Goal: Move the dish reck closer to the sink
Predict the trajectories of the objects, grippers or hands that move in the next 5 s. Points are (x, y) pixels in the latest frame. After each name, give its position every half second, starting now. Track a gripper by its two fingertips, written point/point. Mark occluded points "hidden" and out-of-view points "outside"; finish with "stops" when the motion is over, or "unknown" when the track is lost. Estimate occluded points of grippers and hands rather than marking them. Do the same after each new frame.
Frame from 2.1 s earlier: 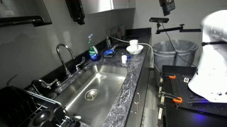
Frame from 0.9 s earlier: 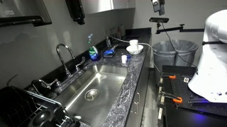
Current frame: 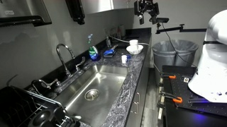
gripper: (153, 24)/(142, 24) (149, 28)/(138, 29) (147, 26)/(136, 28) (148, 26)/(138, 29) (141, 34)/(133, 36) (131, 36)/(125, 39) (129, 36)/(123, 39) (126, 37)/(122, 41) (122, 40)/(120, 45) (118, 43)/(117, 48) (115, 45)/(115, 49)

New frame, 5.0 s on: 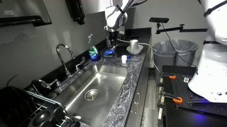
gripper: (115, 45)/(115, 49) (116, 46)/(115, 50) (111, 49)/(112, 53) (110, 51)/(110, 54) (110, 51)/(110, 52) (115, 49)/(115, 50) (114, 50)/(113, 50) (110, 52)/(109, 53) (109, 54)/(109, 54) stops

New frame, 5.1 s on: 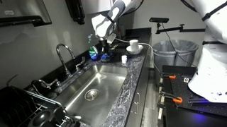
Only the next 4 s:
small black dish rack with blue sponge: (107, 58) (108, 58) (109, 59) (110, 58) (111, 58) (111, 59) stops
gripper: (107, 55)/(107, 56) (108, 56)/(107, 57) (110, 56)/(109, 57) (111, 55)/(111, 56) (112, 55)/(112, 56) (113, 55)/(113, 56) (113, 56)/(113, 57) (114, 54)/(112, 57) (115, 49)/(111, 54)

